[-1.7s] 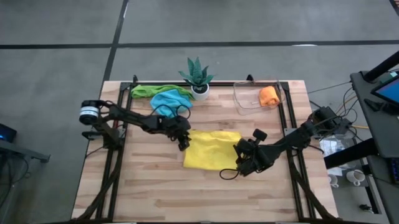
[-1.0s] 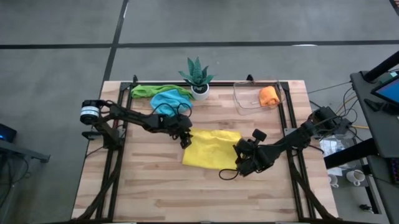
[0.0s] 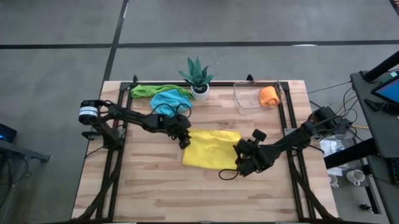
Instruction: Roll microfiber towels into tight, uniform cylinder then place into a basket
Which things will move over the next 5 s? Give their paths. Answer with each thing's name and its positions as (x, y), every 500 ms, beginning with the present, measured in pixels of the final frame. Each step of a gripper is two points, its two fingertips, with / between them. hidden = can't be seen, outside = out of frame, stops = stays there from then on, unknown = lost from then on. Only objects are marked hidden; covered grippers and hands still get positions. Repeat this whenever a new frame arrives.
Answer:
robot's left gripper: (189, 133)/(191, 137) (188, 131)/(190, 136) (191, 134)/(192, 139) (190, 132)/(191, 137) (192, 134)/(192, 138) (193, 135)/(193, 137) (194, 133)/(194, 133) (192, 125)/(192, 126) (193, 124)/(193, 124) (192, 117)/(193, 123) (192, 132)/(193, 137)
robot's right gripper: (243, 142)/(243, 142) (243, 142)/(243, 142) (243, 142)/(243, 142) (243, 142)/(243, 142) (242, 142)/(242, 142) (242, 142)/(242, 142) (242, 142)/(242, 142) (244, 134)/(244, 134) (243, 133)/(243, 133) (243, 130)/(246, 126) (232, 144)/(235, 139)

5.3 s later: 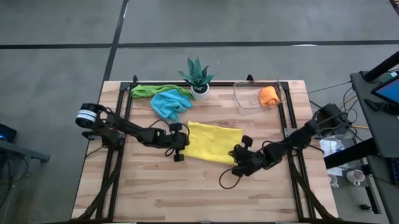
yellow microfiber towel: (213, 142) (213, 149) (214, 156) stops
robot's left gripper: (189, 142)/(189, 142) (188, 156)/(188, 156) (185, 161)/(185, 161) (192, 142)/(192, 142) (195, 140)/(195, 140) (191, 133)/(191, 133) (188, 138)/(188, 138) (190, 136)/(190, 136) (187, 172)/(187, 172) (189, 170)/(188, 177) (188, 168)/(187, 175)
robot's right gripper: (229, 153)/(229, 152) (232, 161)/(232, 161) (234, 168)/(234, 168) (234, 167)/(234, 167) (234, 167)/(234, 167) (234, 167)/(234, 167) (234, 167)/(234, 167) (232, 164)/(232, 164) (236, 172)/(236, 170) (239, 179)/(239, 171) (244, 178)/(243, 170)

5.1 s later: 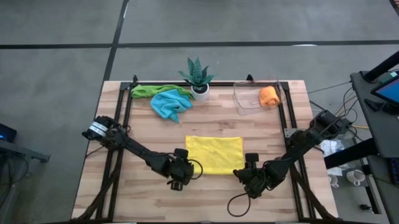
yellow microfiber towel: (214, 156) (214, 156) (214, 157) (214, 162) (213, 164) (212, 161) stops
robot's left gripper: (188, 167)/(187, 175) (187, 171)/(187, 172) (187, 172)/(187, 172) (185, 178)/(185, 178) (185, 171)/(185, 171) (184, 157)/(184, 157) (185, 155)/(185, 155) (186, 147)/(186, 151) (182, 138)/(184, 145) (184, 150)/(184, 153) (187, 151)/(187, 151)
robot's right gripper: (244, 178)/(243, 170) (244, 178)/(243, 170) (242, 177)/(241, 171) (243, 178)/(243, 178) (244, 175)/(244, 175) (240, 162)/(240, 162) (238, 159)/(238, 159) (239, 153)/(240, 149) (243, 154)/(244, 149) (234, 161)/(234, 161) (234, 159)/(234, 159)

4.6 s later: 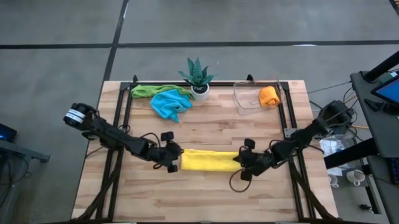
robot's left gripper: (184, 150)/(184, 151) (188, 152)/(188, 152) (191, 152)/(191, 152) (191, 150)/(191, 150) (186, 159)/(186, 159) (185, 150)/(185, 150) (187, 158)/(187, 158) (187, 157)/(187, 157) (187, 157)/(187, 157) (189, 156)/(189, 156) (198, 149)/(198, 149)
robot's right gripper: (233, 160)/(233, 160) (235, 159)/(235, 159) (235, 158)/(235, 158) (235, 158)/(235, 158) (235, 158)/(235, 158) (236, 156)/(236, 156) (237, 152)/(237, 152) (242, 147)/(242, 147) (246, 141)/(247, 141) (252, 143)/(254, 140) (242, 153)/(247, 149)

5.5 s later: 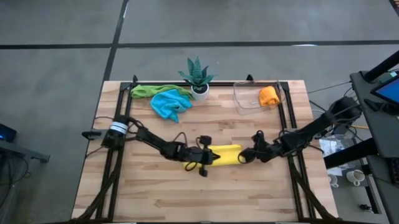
yellow microfiber towel: (212, 156) (211, 156) (210, 156) (226, 151) (223, 151) (221, 150) stops
robot's left gripper: (220, 156)/(220, 156) (225, 154)/(225, 154) (225, 154)/(225, 154) (219, 148)/(219, 148) (228, 155)/(228, 155) (232, 152)/(232, 152) stops
robot's right gripper: (239, 154)/(245, 152) (235, 157)/(241, 155) (237, 156)/(238, 155) (254, 145)/(254, 145) (245, 146)/(245, 146) (238, 147)/(238, 147) (232, 145)/(232, 145) (228, 151)/(228, 151) (225, 155)/(227, 152) (222, 161)/(224, 156) (222, 159)/(224, 154)

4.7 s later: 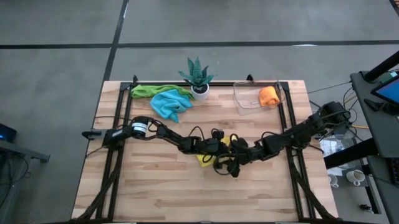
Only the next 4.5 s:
robot's left gripper: (232, 151)/(232, 151) (232, 151)/(232, 151) (232, 151)/(232, 151) (233, 146)/(233, 146) (232, 137)/(232, 137) (232, 133)/(232, 133) (228, 132)/(228, 132) (225, 122)/(225, 122) (231, 136)/(231, 136) (231, 134)/(231, 134)
robot's right gripper: (222, 162)/(225, 156) (224, 158)/(226, 152) (250, 139)/(251, 139) (244, 143)/(244, 143) (238, 146)/(238, 146) (235, 147)/(235, 147) stops

